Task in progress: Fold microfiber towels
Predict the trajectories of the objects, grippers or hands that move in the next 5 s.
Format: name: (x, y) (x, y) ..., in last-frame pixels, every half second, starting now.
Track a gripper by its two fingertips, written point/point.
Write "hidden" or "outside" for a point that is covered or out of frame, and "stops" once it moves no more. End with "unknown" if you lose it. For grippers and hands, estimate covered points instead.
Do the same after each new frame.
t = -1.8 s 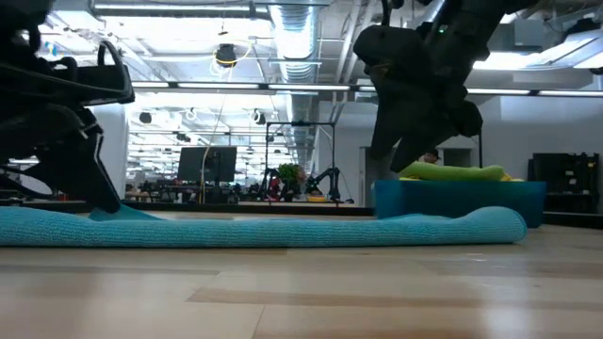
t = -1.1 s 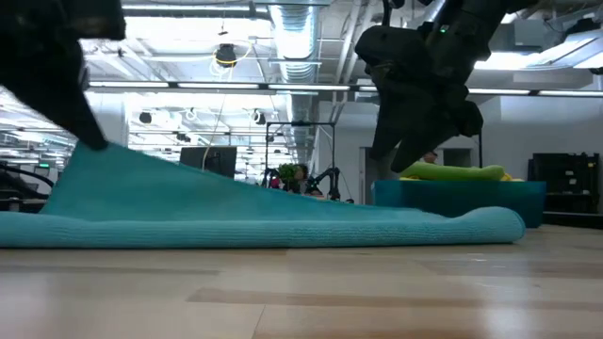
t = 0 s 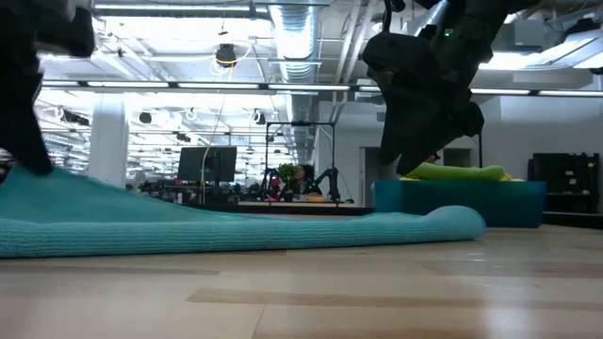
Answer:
turquoise microfiber towel: (203, 226) (193, 229) (193, 232) stops
robot's left gripper: (46, 173)/(46, 173) (12, 174)/(12, 174) outside outside outside (53, 141)/(54, 140) outside outside outside outside outside
robot's right gripper: (385, 163)/(404, 171) (385, 162)/(403, 171) (383, 203)/(399, 207) (384, 213)/(397, 215) (361, 163)/(375, 171) (367, 161)/(373, 167) (383, 242)/(385, 242) (322, 131)/(322, 132) (244, 229)/(244, 229) (238, 248)/(239, 249) (239, 250)/(240, 251)

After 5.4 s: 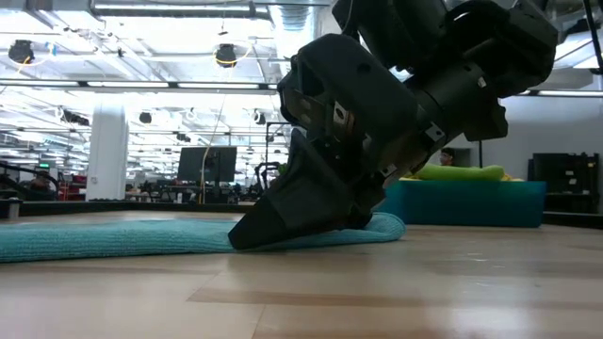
turquoise microfiber towel: (192, 235) (192, 236) (192, 236) (192, 236) (192, 236) (192, 236) (193, 236) (194, 236) (195, 236) (199, 235) (210, 231)
robot's left gripper: outside outside outside outside outside outside (92, 147)/(92, 147) (127, 136)/(127, 136) outside outside (17, 229)/(17, 229)
robot's right gripper: (241, 252)/(242, 253) (253, 145)/(255, 148) (381, 183)/(400, 192) (395, 217)/(417, 218) (373, 143)/(394, 152) (302, 154)/(316, 163) (373, 213)/(375, 213) (378, 217)/(379, 218) (344, 128)/(347, 131) (320, 183)/(320, 184) (331, 234)/(332, 234)

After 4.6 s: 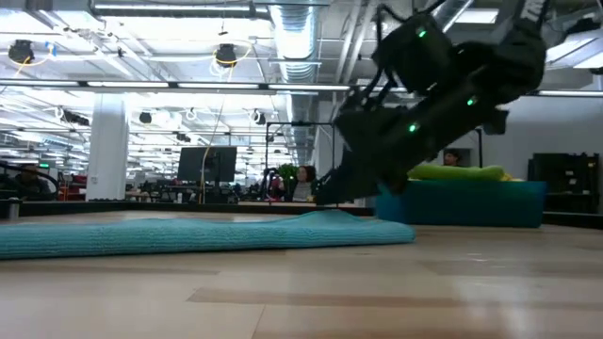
turquoise microfiber towel: (200, 234) (212, 231) (231, 230) (231, 230) (232, 230) (239, 231) stops
robot's left gripper: outside (43, 226)/(43, 226) (112, 189)/(112, 189) (173, 121)/(173, 121) (129, 216)/(129, 216) (113, 236)/(113, 236) (125, 213)/(125, 213) (173, 136)/(173, 136) (334, 144)/(334, 144) (326, 186)/(326, 186) (291, 221)/(291, 221)
robot's right gripper: (317, 201)/(318, 201) (337, 234)/(338, 234) (363, 217)/(364, 217) (374, 178)/(375, 178) (391, 237)/(391, 237) (407, 201)/(409, 202) (444, 185)/(445, 186) (452, 203)/(453, 204) (490, 197)/(500, 210) (459, 228)/(488, 236) (464, 245)/(486, 247)

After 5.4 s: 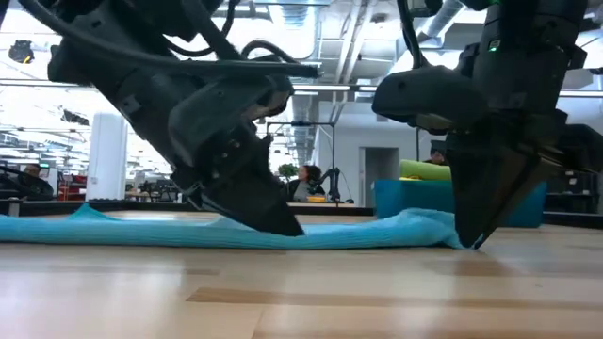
turquoise microfiber towel: (241, 232) (241, 227) (233, 221) (232, 219) (243, 218) (253, 216) (248, 215) (243, 214) (238, 214) (234, 215) (232, 217)
robot's left gripper: (293, 247)/(293, 247) (299, 275)/(299, 275) (300, 274)/(300, 274) (284, 275)/(284, 275) (260, 224)/(260, 224) (348, 126)/(348, 126) (361, 231)/(361, 231) (324, 192)/(324, 192) (170, 169)/(170, 169) (125, 176)/(125, 176) (107, 179)/(107, 179)
robot's right gripper: (465, 241)/(468, 242) (451, 176)/(453, 176) (402, 116)/(405, 117) (412, 134)/(414, 134) (439, 132)/(440, 132) (433, 141)/(435, 142) (435, 140)/(437, 141) (379, 123)/(380, 125) (292, 112)/(295, 116) (254, 170)/(263, 176) (208, 154)/(230, 175)

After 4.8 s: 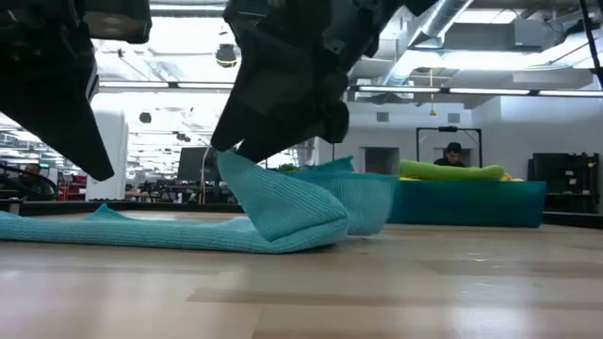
turquoise microfiber towel: (231, 217) (233, 217) (234, 217) (236, 217) (223, 214) (209, 219) (201, 220) (200, 220) (197, 225) stops
robot's left gripper: (109, 178)/(109, 178) (94, 183)/(94, 183) (88, 181)/(88, 181) (87, 182)/(87, 182) (94, 179)/(94, 179) (95, 178)/(95, 178) (95, 178)/(95, 178) (101, 175)/(101, 175) (101, 175)/(101, 175) (107, 173)/(107, 173) (118, 218)/(118, 218)
robot's right gripper: (222, 149)/(242, 166) (216, 105)/(231, 132) (434, 128)/(408, 133) (438, 225)/(409, 213) (387, 200)/(385, 199) (311, 153)/(310, 153) (252, 150)/(253, 149) (242, 177)/(239, 176) (243, 190)/(236, 189) (248, 215)/(242, 211) (255, 213)/(249, 212)

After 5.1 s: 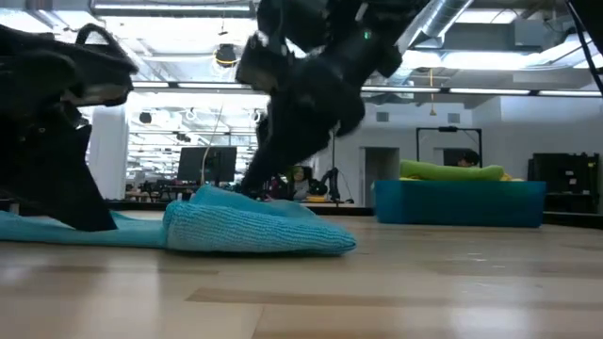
turquoise microfiber towel: (193, 228) (196, 228) (205, 227) (207, 227) (207, 227) (204, 225) stops
robot's left gripper: (113, 236)/(113, 236) (116, 246)/(116, 246) (139, 242)/(139, 242) (140, 243)/(140, 243) (140, 243)/(140, 243) (140, 243)/(140, 243) (140, 243)/(140, 243) (139, 244)/(139, 244) (138, 244)/(138, 244) (139, 244)/(139, 244) (142, 231)/(142, 231)
robot's right gripper: (250, 193)/(244, 194) (201, 140)/(199, 144) (178, 176)/(178, 176) (202, 225)/(198, 220) (204, 224)/(204, 224) (232, 214)/(231, 214) (250, 212)/(249, 212) (256, 217)/(255, 215) (272, 136)/(273, 143) (280, 187)/(280, 188) (253, 201)/(256, 202)

